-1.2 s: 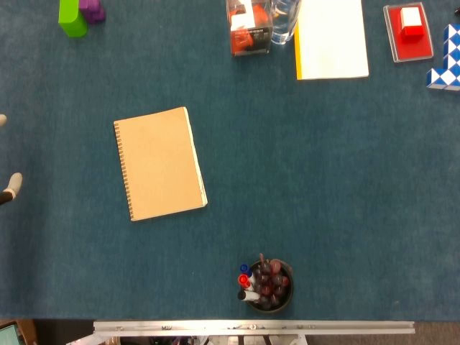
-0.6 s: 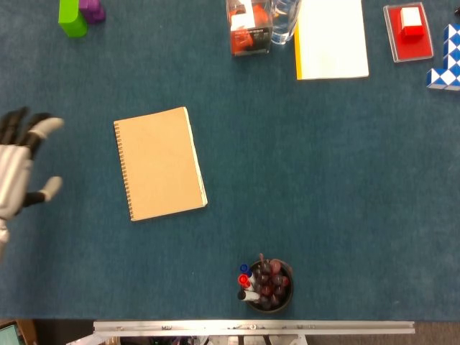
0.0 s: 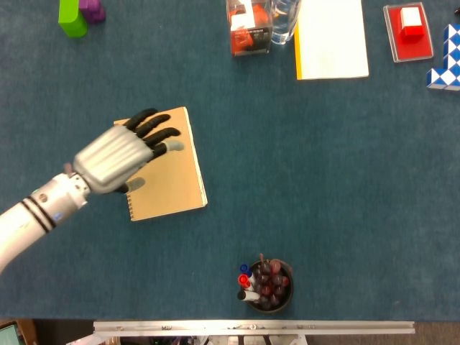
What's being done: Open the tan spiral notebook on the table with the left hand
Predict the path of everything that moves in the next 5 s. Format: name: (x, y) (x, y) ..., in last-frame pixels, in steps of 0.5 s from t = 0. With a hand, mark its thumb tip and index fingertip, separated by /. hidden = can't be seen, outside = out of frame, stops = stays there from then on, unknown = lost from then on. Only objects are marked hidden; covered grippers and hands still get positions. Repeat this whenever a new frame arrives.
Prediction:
tan spiral notebook: (160, 164) (160, 164) (160, 164) (160, 164) (160, 164) (149, 165) (134, 167) (122, 167) (112, 167) (124, 166) (173, 174)
left five-fingered robot hand: (142, 181)/(182, 147) (175, 170)/(198, 155) (186, 170)/(203, 160) (195, 171)/(208, 161) (195, 170)/(207, 161) (185, 170)/(196, 163) (172, 170)/(184, 166) (159, 167)/(173, 164) (148, 160)/(161, 157) (155, 157)/(168, 154) (187, 162)/(201, 159)

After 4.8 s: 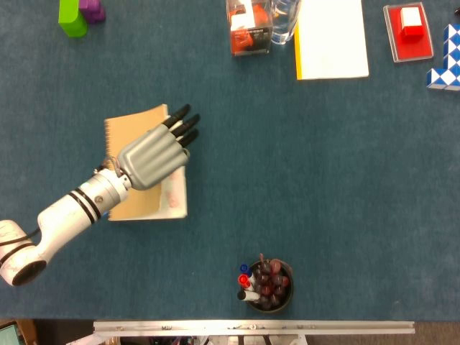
tan spiral notebook: (146, 166) (213, 186) (213, 183) (196, 177) (183, 173) (178, 173) (177, 173) (178, 171) (182, 169) stops
left five-fingered robot hand: (172, 158)/(186, 154) (210, 167)/(224, 166) (193, 158)/(205, 154) (153, 150)/(165, 143) (129, 145)/(143, 136) (116, 146)/(130, 137) (111, 151)/(126, 139) (104, 162)/(120, 139) (107, 147)/(119, 101) (102, 132)/(110, 73) (63, 142)/(72, 78)

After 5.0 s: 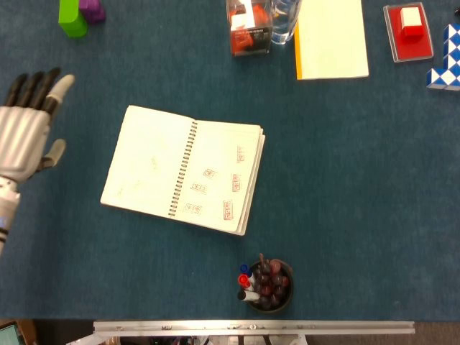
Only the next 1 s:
left five-fingered robot hand: (63, 142)/(72, 78) (16, 175)/(3, 111) (3, 196)/(0, 131)

